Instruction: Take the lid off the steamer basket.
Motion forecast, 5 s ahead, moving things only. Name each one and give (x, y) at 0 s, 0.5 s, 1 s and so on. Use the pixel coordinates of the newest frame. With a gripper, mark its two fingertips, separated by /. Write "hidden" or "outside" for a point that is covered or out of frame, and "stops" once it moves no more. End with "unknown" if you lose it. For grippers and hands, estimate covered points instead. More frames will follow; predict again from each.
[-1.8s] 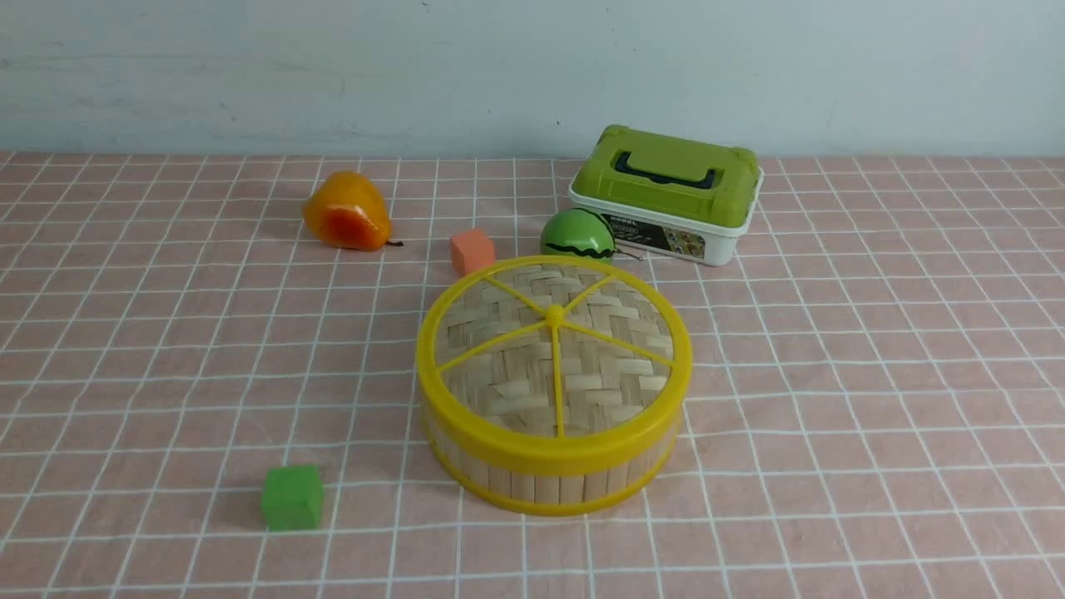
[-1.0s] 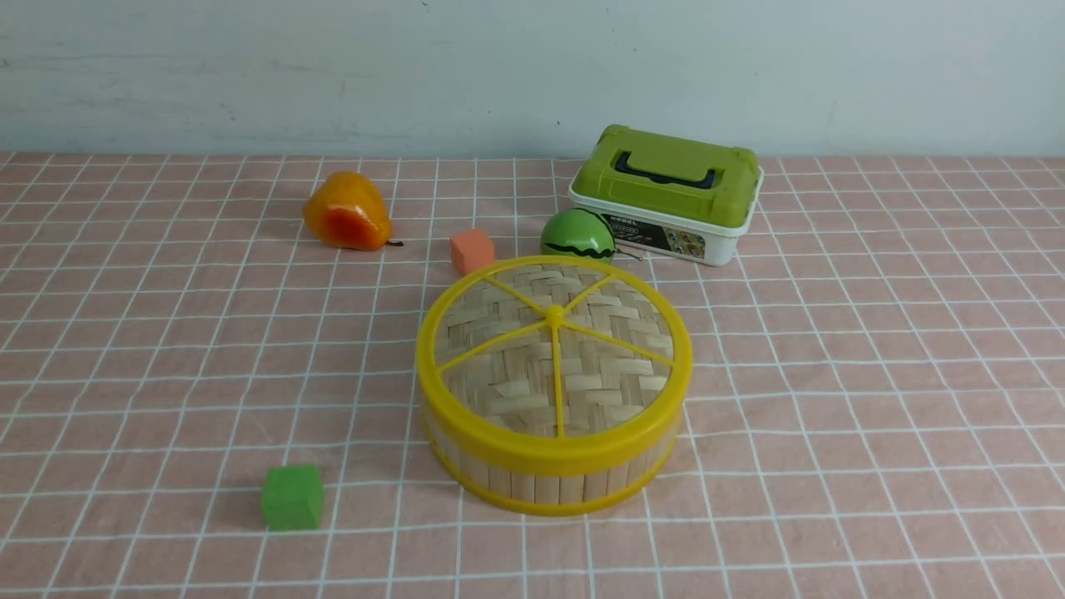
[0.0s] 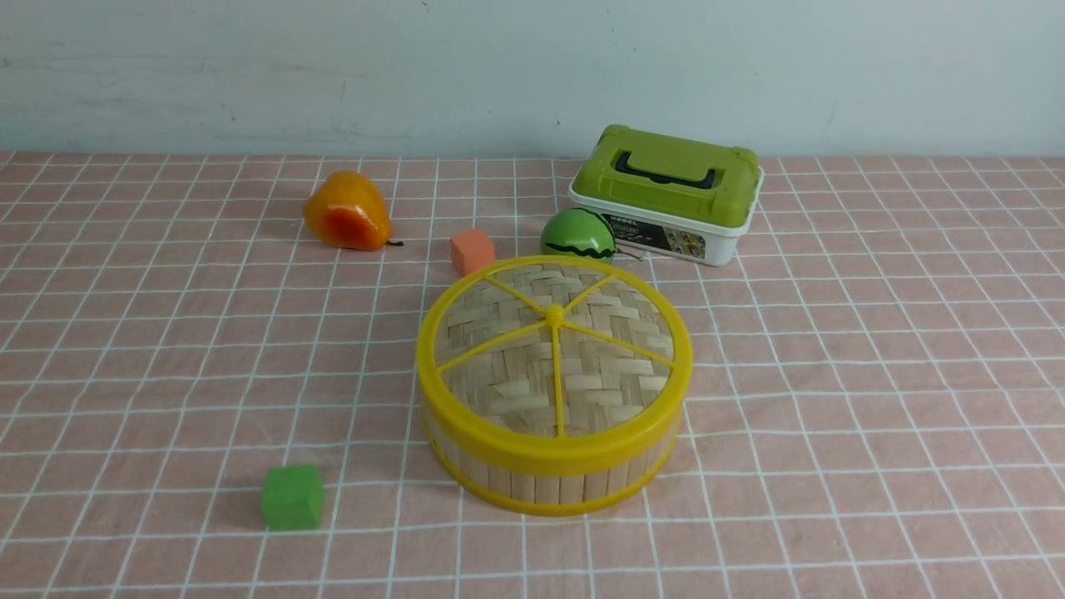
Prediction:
yellow-rimmed woven steamer lid: (554, 361) (554, 361) (554, 361) (554, 361) (554, 361) (554, 361) (554, 361) (555, 360) (559, 355) (563, 350) (639, 118)
robot's right gripper: outside outside outside outside outside (857, 328)/(859, 327) (652, 222)/(661, 218) (510, 292)/(556, 272) (511, 297)/(548, 283) (523, 305)/(535, 301) (603, 54)/(616, 48)

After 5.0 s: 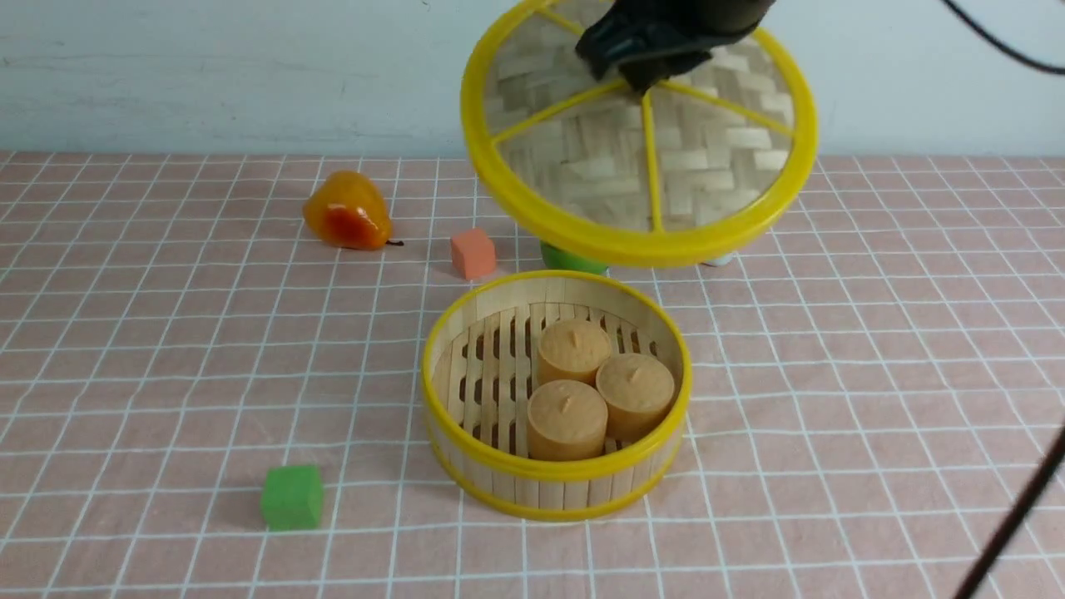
yellow-rimmed woven steamer lid: (639, 118) (846, 273) (897, 355) (856, 390) (844, 404) stops
robot's right gripper: (603, 54)/(616, 48) (893, 168)/(907, 165) (848, 291)/(861, 290) (829, 314)/(844, 313) (844, 273)/(880, 270) (1024, 115)/(1051, 114) outside outside outside outside outside

